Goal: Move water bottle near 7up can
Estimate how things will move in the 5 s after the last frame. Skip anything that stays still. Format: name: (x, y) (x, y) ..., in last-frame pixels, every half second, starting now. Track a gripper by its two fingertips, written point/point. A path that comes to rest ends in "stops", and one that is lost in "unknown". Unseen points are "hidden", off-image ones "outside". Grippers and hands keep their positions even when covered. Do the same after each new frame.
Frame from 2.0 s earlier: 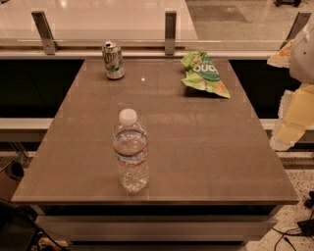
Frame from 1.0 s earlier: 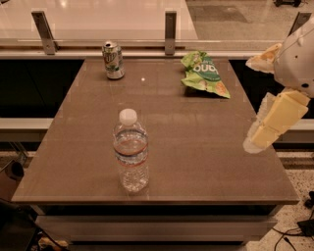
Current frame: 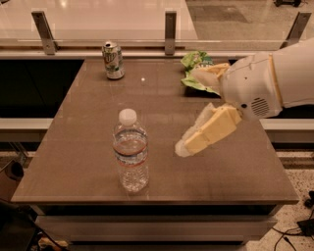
clear water bottle: (132, 153) (132, 153) (132, 153) (132, 153) (132, 153) (132, 153) (132, 153) (132, 153) (132, 153) (131, 148) (130, 146)
robot gripper: (193, 73)/(180, 150) (191, 70)/(178, 148) (185, 77)/(172, 152) (178, 87)/(165, 158) (174, 93)/(162, 163) (169, 98)/(155, 172) (161, 102)/(145, 178) (150, 105)/(132, 182) (139, 111)/(123, 173) (133, 121)/(119, 157) (132, 121)/(118, 153)

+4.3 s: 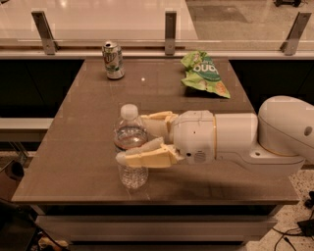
clear water bottle: (132, 149) (130, 147) (130, 145) (134, 137) (149, 112) (164, 84) (170, 60) (170, 42) (158, 39) (147, 41) (141, 49)
robot gripper: (133, 121)/(120, 158) (132, 121)/(118, 155) (132, 120)/(117, 152) (136, 112)/(122, 144) (153, 88)/(137, 117) (170, 62)/(152, 87) (176, 39)/(158, 60) (174, 23)/(158, 40) (162, 22)/(147, 37) (151, 26)/(137, 40) (144, 34)/(132, 48)

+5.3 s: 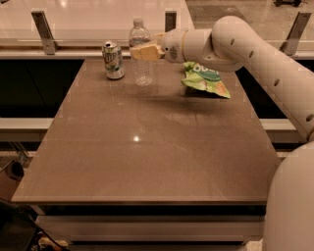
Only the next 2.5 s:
clear water bottle: (141, 54) (139, 58) (138, 57) (137, 57) stops
robot gripper: (144, 39)/(132, 52) (143, 43)/(130, 55) (142, 44)/(129, 55) (140, 44)/(127, 55) stops

